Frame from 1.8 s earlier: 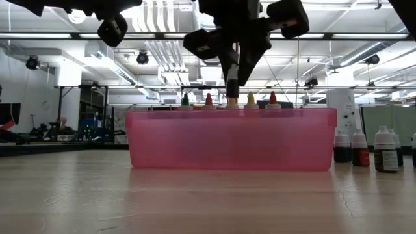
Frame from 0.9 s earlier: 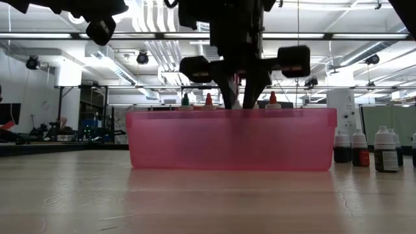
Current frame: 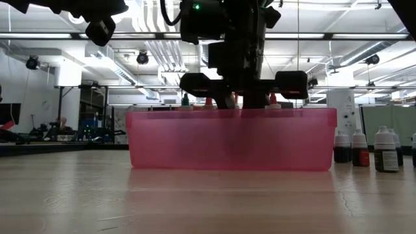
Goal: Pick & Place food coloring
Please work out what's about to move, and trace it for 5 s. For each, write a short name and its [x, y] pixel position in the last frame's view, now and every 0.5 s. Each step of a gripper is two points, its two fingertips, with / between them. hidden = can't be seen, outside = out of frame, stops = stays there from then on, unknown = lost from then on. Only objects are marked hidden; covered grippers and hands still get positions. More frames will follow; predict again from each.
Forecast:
dark food coloring bottle with white cap: [237, 147] [231, 150] [238, 152] [239, 147] [239, 140] [239, 134] [231, 127] [223, 119] [226, 140] [231, 150] [232, 151]
robot's right gripper: [236, 142]/[229, 141] [228, 141]/[221, 140] [241, 143]/[234, 142] [233, 137]/[226, 136] [239, 132]/[230, 132] [246, 136]/[237, 136] [241, 130]/[232, 130] [229, 121]/[220, 120] [233, 138]/[225, 138] [235, 151]/[227, 150] [236, 151]/[228, 150]

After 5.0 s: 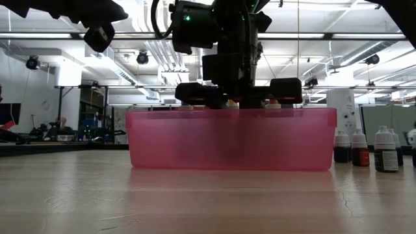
robot's right gripper: [236, 151]/[228, 150] [239, 152]/[225, 150] [230, 125]/[215, 125] [231, 95]/[219, 98] [270, 83]/[260, 90] [295, 57]/[287, 64] [328, 72]/[321, 75] [355, 106]/[343, 109] [350, 123]/[335, 125] [352, 133]/[337, 135] [348, 138]/[334, 139]

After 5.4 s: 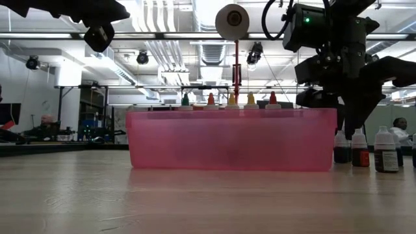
dark food coloring bottle with white cap: [348, 146] [348, 146] [349, 146] [347, 131] [321, 89] [300, 74] [266, 92] [239, 111] [223, 123] [214, 140] [211, 143]
robot's right gripper: [347, 140]/[334, 141] [348, 142]/[339, 143] [346, 142]/[341, 143] [351, 131]/[346, 132] [321, 82]/[317, 84] [308, 59]/[301, 60] [262, 88]/[256, 89] [239, 102]/[232, 102] [227, 117]/[220, 117] [216, 130]/[210, 130] [210, 129]/[205, 129]

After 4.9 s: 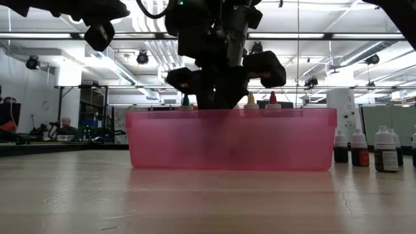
dark food coloring bottle with white cap: [211, 144] [211, 139] [212, 140] [213, 140] [211, 133] [183, 98] [188, 118] [193, 138] [196, 147] [198, 148] [200, 150]
robot's right gripper: [210, 129]/[205, 129] [213, 129]/[207, 128] [213, 130]/[207, 129] [215, 129]/[208, 128] [213, 122]/[206, 121] [188, 92]/[182, 91] [184, 111]/[179, 110] [192, 129]/[187, 128] [204, 133]/[199, 133] stops

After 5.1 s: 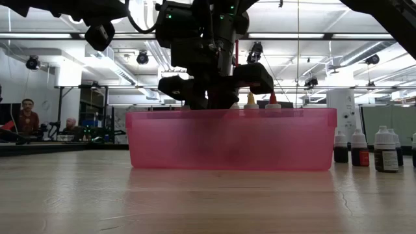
robot's right gripper: [205, 136]/[200, 136] [207, 136]/[198, 136] [201, 129]/[192, 128] [203, 92]/[193, 93] [237, 42]/[230, 47] [276, 19]/[269, 26] [317, 13]/[311, 19] [356, 62]/[350, 66] [360, 106]/[350, 110] [355, 127]/[335, 130] [349, 142]/[332, 144]

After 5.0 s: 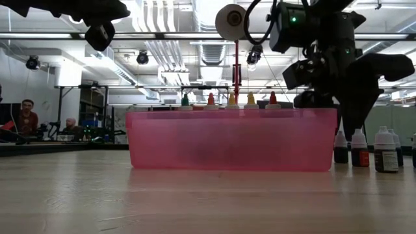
dark food coloring bottle with white cap: [341, 147] [341, 147] [341, 147] [324, 106] [307, 66] [286, 73] [277, 97] [267, 110] [244, 99] [212, 97] [189, 107]
robot's right gripper: [349, 142]/[332, 144] [344, 142]/[335, 143] [341, 142]/[338, 143] [344, 120]/[340, 121] [310, 60]/[306, 62] [287, 64]/[282, 65] [281, 98]/[276, 98] [267, 103]/[262, 103] [252, 100]/[247, 99] [215, 90]/[211, 90] [194, 104]/[189, 104]

